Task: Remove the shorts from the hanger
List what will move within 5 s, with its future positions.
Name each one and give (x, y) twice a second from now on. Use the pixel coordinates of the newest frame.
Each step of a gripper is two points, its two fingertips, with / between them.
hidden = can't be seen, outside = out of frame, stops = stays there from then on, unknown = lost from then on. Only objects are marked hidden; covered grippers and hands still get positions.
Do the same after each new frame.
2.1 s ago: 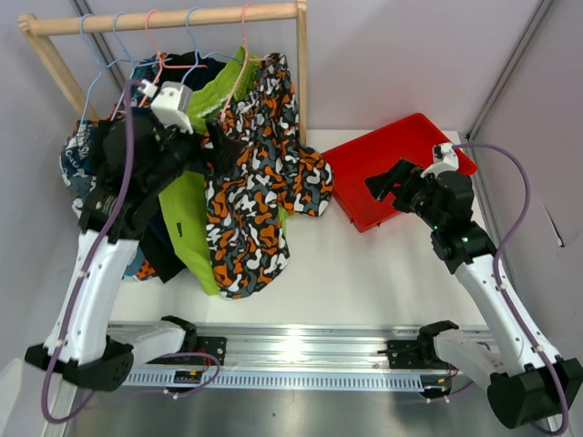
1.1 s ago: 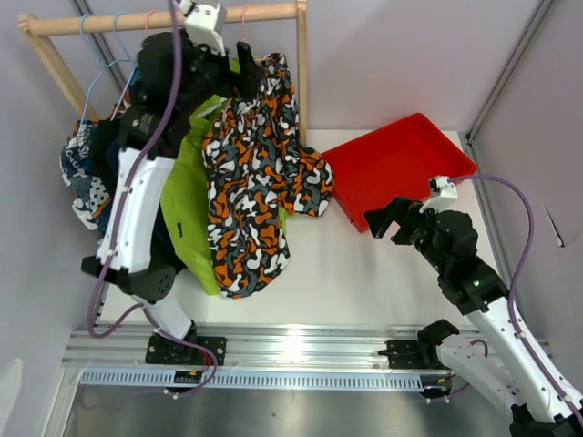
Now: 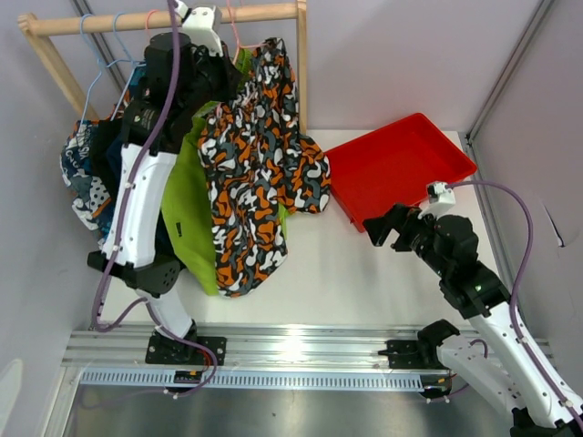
orange camouflage shorts: (259, 171) (246, 166) (254, 181) (251, 173) (265, 213) (307, 196) (462, 147) (427, 118) (402, 97) (381, 153) (381, 153)
pink hanger: (238, 68) (213, 74) (219, 93) (198, 95) (201, 132) (227, 173) (224, 177) (228, 176) (229, 163) (231, 120) (248, 77)
robot's left gripper: (240, 74)/(240, 74) (218, 81)/(218, 81) (223, 105)/(223, 105) (203, 104)/(203, 104) (206, 122)/(206, 122) (234, 179)/(234, 179) (222, 179)/(222, 179) (228, 179)/(228, 179) (226, 174)/(226, 174) (225, 118)/(225, 118) (251, 71)/(251, 71)
robot's right gripper: (364, 221)/(392, 222) (254, 216)/(284, 194) (182, 237)/(218, 212) (202, 231)/(202, 231) (228, 314)/(228, 314) (357, 106)/(357, 106) (452, 54)/(452, 54) (435, 37)/(435, 37) (461, 13)/(461, 13) (426, 128)/(456, 143) (399, 201)/(428, 212)

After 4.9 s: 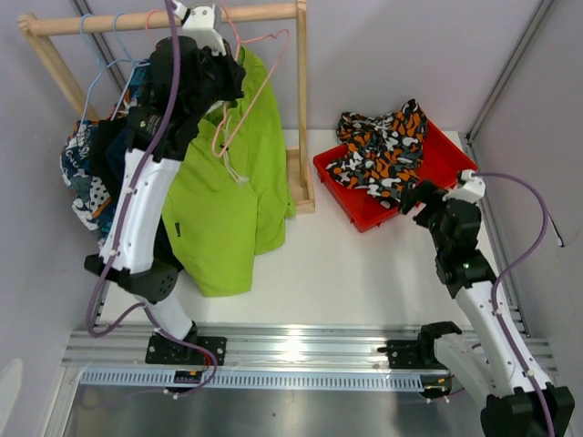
lime green shorts: (224, 173) (224, 173) (224, 173) (224, 173) (224, 173) (225, 173) (226, 172) (223, 169) (223, 174) (224, 161) (248, 205)
pink hanger: (244, 77) (259, 75) (252, 75) (259, 76) (253, 75) (258, 75) stops
blue hanger: (194, 77) (194, 77) (194, 77) (194, 77) (194, 77) (194, 77) (194, 74) (195, 72) (196, 81) (185, 84) (189, 119)
robot's left gripper: (243, 71)/(243, 71) (260, 76)/(260, 76) (195, 67)/(235, 68) (154, 80)/(194, 77) (171, 75)/(202, 72) (195, 74)/(195, 74) (194, 70)/(194, 70) (181, 57)/(181, 57) (198, 84)/(198, 84) (185, 89)/(185, 89) (194, 106)/(194, 106)
robot's right gripper: (404, 191)/(434, 202) (387, 210)/(416, 218) (380, 217)/(410, 223) (380, 222)/(409, 227) (377, 224)/(408, 229) (379, 224)/(409, 229) (374, 217)/(405, 220) (265, 203)/(297, 180) (151, 235)/(187, 204) (188, 216)/(188, 216) (226, 312)/(226, 312)

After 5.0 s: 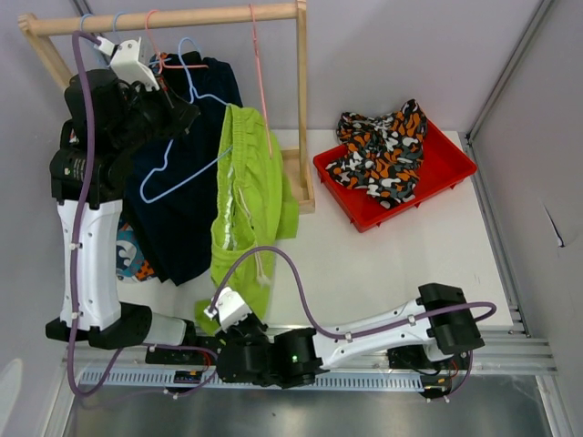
lime green shorts: (251, 209) (258, 204) (306, 188) (363, 162) (379, 173) stops
blue hanger: (189, 123) (186, 155) (177, 166) (186, 155) (186, 128) (199, 82) (233, 73) (243, 77) (239, 77) stops
robot's left gripper: (195, 108)/(195, 108) (193, 158)/(193, 158) (169, 144)/(169, 144) (184, 147)/(184, 147) (183, 118)/(183, 118) (199, 65)/(199, 65) (234, 66)/(234, 66) (194, 75)/(229, 73) (119, 80)/(160, 72) (140, 86)/(173, 79) (151, 82)/(171, 79)
robot's right gripper: (229, 310)/(230, 310) (271, 168)/(271, 168) (303, 201)/(303, 201) (424, 60)/(424, 60) (389, 142)/(418, 150) (386, 171)/(416, 181) (385, 187)/(415, 196) (379, 193)/(409, 201) (376, 203)/(407, 209) (376, 211)/(407, 217) (376, 213)/(407, 220)

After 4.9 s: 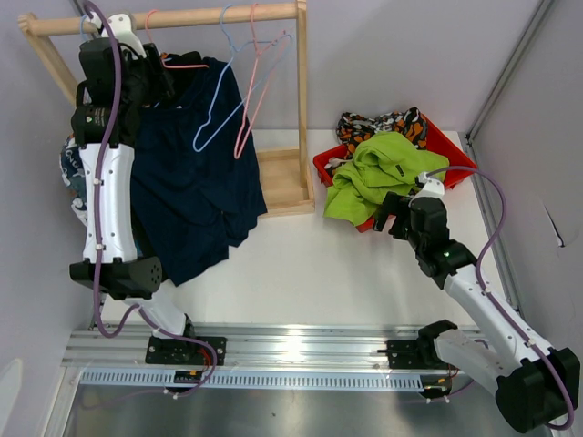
navy shorts: (191, 171) (201, 167) (196, 156) (194, 158) (202, 183) (206, 192) (212, 198) (243, 231) (267, 214) (373, 147) (363, 173)
blue hanger: (237, 76) (235, 76) (235, 76) (236, 76) (239, 76) (239, 76) (239, 76) (244, 77) (244, 77) (236, 76) (224, 69)
pink hanger: (161, 77) (164, 77) (159, 69) (161, 76) (174, 110) (179, 122) (178, 136) (177, 154) (169, 174) (169, 180) (169, 139)
robot's left gripper: (151, 82)/(170, 78) (167, 81)/(167, 81) (164, 72)/(164, 72) (165, 81)/(165, 81) (181, 117)/(181, 117) (183, 118)/(183, 118) (182, 124)/(182, 124) (190, 137)/(190, 137) (178, 160)/(178, 160) (171, 167)/(171, 167) (163, 119)/(163, 119)
robot's right gripper: (376, 214)/(407, 220) (377, 213)/(408, 219) (372, 215)/(403, 220) (335, 226)/(368, 220) (202, 250)/(236, 222) (147, 253)/(179, 229) (207, 278)/(207, 278) (251, 332)/(251, 332) (299, 162)/(299, 162) (430, 53)/(430, 53) (381, 165)/(410, 174)

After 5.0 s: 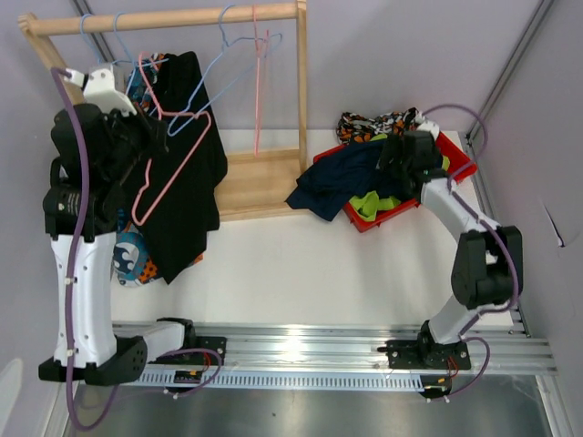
black shorts: (169, 168) (169, 168) (169, 168) (169, 168) (169, 168) (169, 168) (169, 168) (173, 161) (180, 153) (193, 159) (197, 160)
pink hanger: (169, 141) (178, 91) (224, 76) (244, 81) stops
blue hanger: (133, 77) (133, 77) (133, 77) (133, 77) (133, 77) (133, 77) (133, 77) (139, 77) (151, 76) (165, 89) (169, 96)
robot's left gripper: (164, 124)/(164, 124) (170, 70)/(170, 70) (229, 61)/(229, 61) (233, 60)/(241, 60) (171, 55)/(196, 53) (105, 86)/(138, 76) (118, 84)/(146, 75) (136, 82)/(136, 82) (153, 65)/(153, 65) (171, 78)/(171, 78) (171, 94)/(171, 94)
robot's right gripper: (383, 159)/(412, 168) (345, 213)/(374, 216) (350, 223)/(381, 225) (353, 227)/(384, 229) (354, 228)/(384, 230) (354, 239)/(384, 239) (354, 241)/(385, 241) (356, 241)/(387, 240) (352, 241)/(383, 240) (265, 243)/(295, 222) (164, 228)/(199, 201)

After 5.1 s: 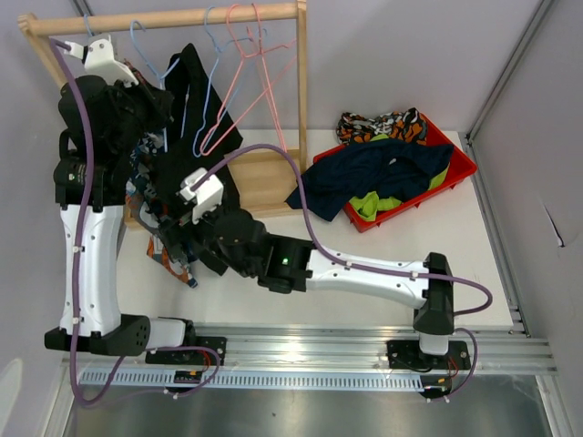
black shorts: (196, 159) (196, 155) (234, 220) (252, 206) (294, 192) (334, 178) (345, 175) stops
blue hanger: (168, 96) (161, 107) (170, 142) (165, 155) (159, 147) (159, 135) (148, 77) (180, 72) (197, 76) (202, 79) (203, 79)
robot's left gripper: (170, 94)/(170, 94) (165, 104)/(165, 104) (174, 118)/(174, 118) (160, 143)/(160, 143) (158, 138)/(158, 138) (152, 131)/(152, 131) (146, 64)/(146, 64) (185, 56)/(185, 56) (199, 77)/(199, 77) (131, 76)/(170, 70) (81, 96)/(119, 81)
robot's right gripper: (157, 229)/(192, 202) (192, 241)/(192, 241) (219, 296)/(220, 295) (259, 171)/(259, 171) (371, 102)/(371, 102) (406, 109)/(408, 109) (366, 192)/(396, 200) (360, 209)/(389, 216) (361, 212)/(389, 218) (357, 213)/(386, 218) (361, 218)/(391, 223)

